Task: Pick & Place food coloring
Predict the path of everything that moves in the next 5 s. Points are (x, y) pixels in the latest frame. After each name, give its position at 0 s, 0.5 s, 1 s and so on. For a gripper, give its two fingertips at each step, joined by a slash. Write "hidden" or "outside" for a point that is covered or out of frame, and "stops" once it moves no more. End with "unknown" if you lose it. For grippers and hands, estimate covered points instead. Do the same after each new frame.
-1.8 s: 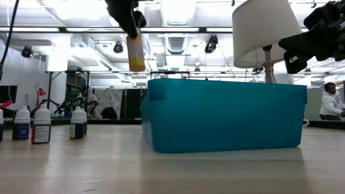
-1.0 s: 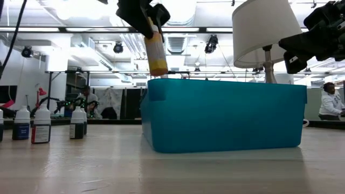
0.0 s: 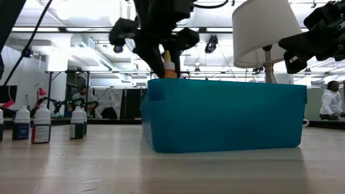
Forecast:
yellow food coloring bottle: (171, 85) (170, 100) (171, 102) (171, 103) (171, 103) (170, 103) stops
robot's left gripper: (179, 74)/(170, 75) (180, 90)/(171, 91) (183, 92)/(174, 94) (185, 93)/(175, 95) (185, 93)/(175, 95) (185, 93)/(175, 95) (183, 93)/(172, 95) (182, 88)/(168, 90) (177, 65)/(164, 64) (149, 48)/(137, 43) (121, 55)/(108, 49)

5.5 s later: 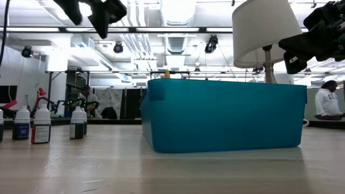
robot's left gripper: (107, 36)/(87, 26) (78, 21)/(41, 9) outside outside outside outside outside outside outside outside outside

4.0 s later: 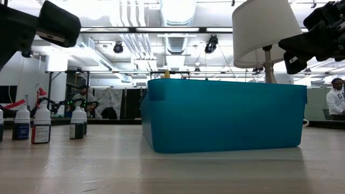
red-orange food coloring bottle: hidden hidden hidden hidden hidden hidden (42, 37) (134, 12) (169, 26) (179, 32) (193, 38)
robot's left gripper: outside outside outside outside outside outside outside outside (174, 15)/(166, 10) (180, 21)/(175, 17) (195, 27)/(192, 22)

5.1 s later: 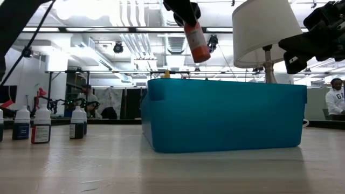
red-orange food coloring bottle: (196, 39) (193, 59) (192, 73) (195, 78) (197, 80) (194, 79) (193, 77) (195, 85) (195, 90) (192, 98) (201, 96)
robot's left gripper: (196, 29)/(194, 24) (198, 48)/(195, 44) (202, 62)/(198, 59) (202, 69)/(192, 70) (204, 69)/(195, 70) (204, 69)/(195, 70) (201, 64)/(193, 65) (201, 75)/(192, 75) (201, 80)/(192, 80) (200, 88)/(190, 88) (207, 86)/(199, 87)

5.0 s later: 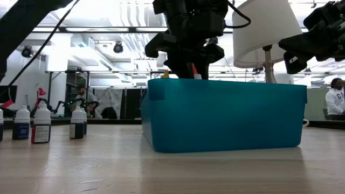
red-orange food coloring bottle: (201, 96) (195, 102) (194, 103) stops
robot's left gripper: (207, 86)/(199, 87) (203, 93)/(195, 94) (204, 93)/(195, 95) (203, 93)/(195, 94) (204, 93)/(196, 94) (203, 94)/(195, 94) (203, 93)/(196, 94) (203, 92)/(193, 93) (205, 86)/(195, 88) (206, 65)/(198, 65) (193, 37)/(186, 35)

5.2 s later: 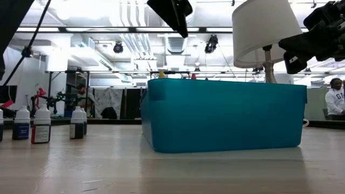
robot's left gripper: (185, 33)/(179, 29) (163, 24)/(155, 18) (133, 27)/(127, 19) (96, 44)/(90, 34) (93, 67)/(84, 58) (90, 87)/(77, 82) (94, 96)/(81, 93) (98, 108)/(84, 107) (98, 120)/(84, 120) (99, 124)/(85, 125) (97, 125)/(86, 125)

